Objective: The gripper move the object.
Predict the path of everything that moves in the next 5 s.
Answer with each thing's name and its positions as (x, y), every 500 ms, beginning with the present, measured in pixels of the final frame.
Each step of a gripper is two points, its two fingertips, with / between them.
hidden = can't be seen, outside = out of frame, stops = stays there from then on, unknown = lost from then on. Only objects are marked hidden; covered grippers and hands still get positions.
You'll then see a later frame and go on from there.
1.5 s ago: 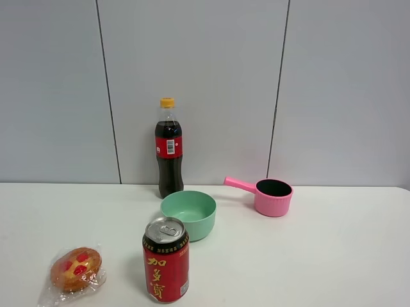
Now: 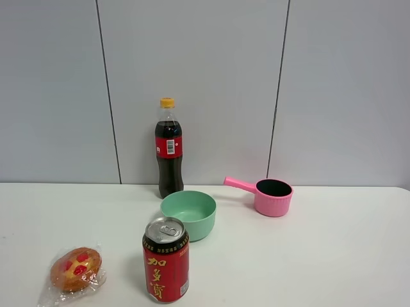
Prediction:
black robot gripper: outside outside outside outside outside (123, 98)/(152, 98) (119, 126)/(159, 125) (141, 131)/(182, 133) (138, 134)/(174, 130) (147, 140)/(185, 137) (155, 141)/(192, 139)

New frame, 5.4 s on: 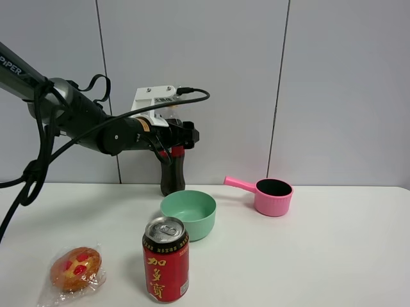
cola bottle with yellow cap: (172, 150) (172, 150) (172, 150) (172, 150) (171, 150) (169, 149) (166, 142) (163, 86) (198, 43) (252, 85) (266, 122)
black robot gripper: (163, 137)/(197, 136) (158, 134)/(192, 133) (154, 133)/(189, 131) (157, 142)/(191, 141) (159, 144)/(192, 143) (162, 148)/(192, 149) (161, 140)/(191, 143) (158, 80)/(189, 80) (192, 34)/(225, 33) (259, 70)/(284, 73) (275, 113)/(296, 118)

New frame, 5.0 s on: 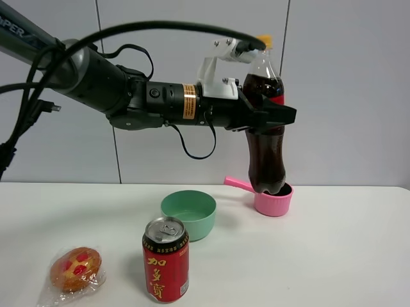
cola bottle with yellow cap: (265, 120) (271, 149) (275, 174) (273, 183) stops
black robot gripper: (274, 111)/(295, 116) (279, 141)/(300, 148) (282, 167)/(302, 175) (280, 175)/(301, 185) (277, 167)/(304, 178) (275, 159)/(308, 172) (277, 142)/(312, 156) (279, 112)/(311, 129) outside outside outside

